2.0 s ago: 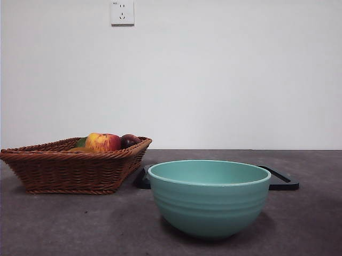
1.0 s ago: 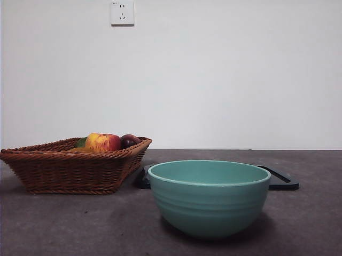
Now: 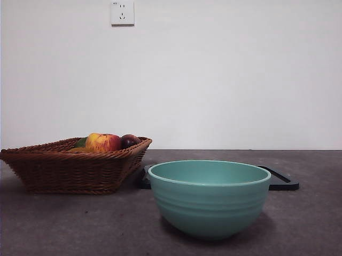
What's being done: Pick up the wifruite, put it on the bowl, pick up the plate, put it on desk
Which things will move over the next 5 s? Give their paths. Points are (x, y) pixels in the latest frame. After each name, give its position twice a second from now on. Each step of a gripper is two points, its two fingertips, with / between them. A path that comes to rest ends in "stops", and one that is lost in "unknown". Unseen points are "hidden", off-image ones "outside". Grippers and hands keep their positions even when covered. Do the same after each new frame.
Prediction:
brown kiwifruit: (81, 161) (81, 161) (81, 161) (81, 161) (81, 161) (82, 148) (106, 94) (178, 114) (198, 183) (208, 194) (210, 195)
left gripper: outside outside outside (42, 98)/(89, 82) (55, 143)/(98, 137) (70, 148)/(98, 146) (92, 91)/(128, 92) (162, 111)/(205, 111) (188, 182)/(230, 187) (193, 187)/(239, 189) (172, 50)/(212, 25)

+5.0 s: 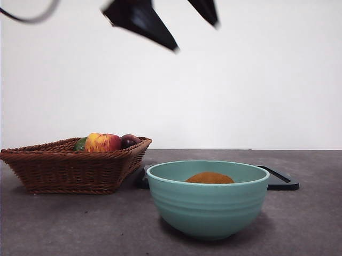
brown kiwifruit: (210, 195) (210, 195) (210, 195) (210, 195) (210, 195) (205, 177) (208, 133) (208, 156) hidden hidden hidden
teal bowl: (208, 199) (208, 199) (208, 199) (208, 199) (208, 199) (203, 183) (206, 135) (206, 159) (206, 163) stops
left gripper: (177, 51)/(217, 26) (68, 34)/(101, 4) (55, 39)/(84, 1) stops
right gripper: outside (334, 1)/(341, 48) (314, 2)/(339, 50) (264, 92)/(298, 118) (245, 166)/(264, 174) (237, 163)/(246, 167) (234, 122)/(241, 125) (229, 149)/(235, 151) (225, 148)/(239, 150) (274, 36)/(290, 45) (311, 0)/(328, 6)

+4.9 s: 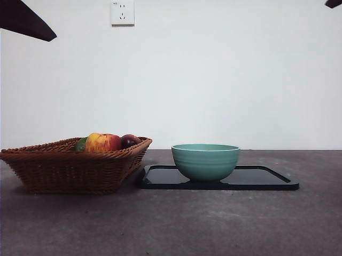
brown kiwifruit: hidden hidden hidden hidden hidden hidden hidden hidden hidden (209, 140) (159, 26)
left gripper: (55, 39)/(82, 0) (55, 39)/(82, 0) (80, 25)/(105, 1) (153, 49)/(180, 22) (190, 112)/(214, 104) (196, 137)/(219, 137) (200, 145)/(223, 147) (200, 152)/(221, 155) (203, 160)/(218, 162) (202, 136)/(219, 138) (146, 23)/(170, 17)
right gripper: (310, 0)/(327, 6) (322, 0)/(339, 6) stops

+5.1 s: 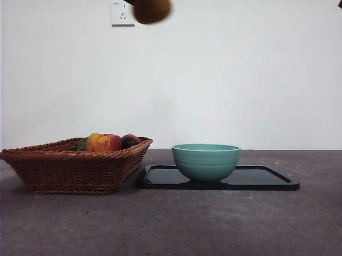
brown kiwifruit: (152, 9) (85, 51) (72, 131) (78, 157) (81, 162) stops
teal bowl: (206, 163) (206, 163) (206, 163) (206, 163) (206, 163) (206, 163) (206, 163) (206, 163) (206, 163) (206, 163) (205, 120)
left gripper: (138, 7)/(163, 0) (71, 44)/(100, 43) (59, 125)/(89, 124) (62, 154)/(96, 154) (59, 119)/(97, 113) (73, 51)/(104, 19) (56, 55)/(81, 17) stops
right gripper: (322, 0)/(339, 6) (320, 0)/(336, 5) (318, 0)/(335, 5) (318, 0)/(334, 4) (317, 0)/(334, 4) (317, 0)/(334, 5) (313, 1)/(332, 7) (266, 39)/(307, 67) (223, 103)/(259, 116) (224, 147)/(238, 151) (230, 110)/(236, 112)

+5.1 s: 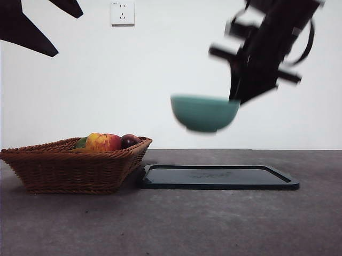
teal bowl: (205, 114) (227, 82) (224, 149) (213, 195) stops
left gripper: (56, 55)/(81, 17) (56, 55)/(81, 17) (56, 55)/(81, 17) (56, 55)/(81, 17) (55, 55)/(80, 17) (54, 57)/(79, 18) (53, 56)/(76, 20) (58, 48)/(70, 30) (60, 43)/(66, 37) outside outside
right gripper: (230, 103)/(236, 106) (256, 63)/(266, 67) (253, 128)/(263, 132) (240, 174)/(253, 174) (231, 155)/(263, 159) (255, 41)/(287, 57) (287, 0)/(312, 19) (296, 0)/(307, 10) (299, 1)/(305, 6) stops

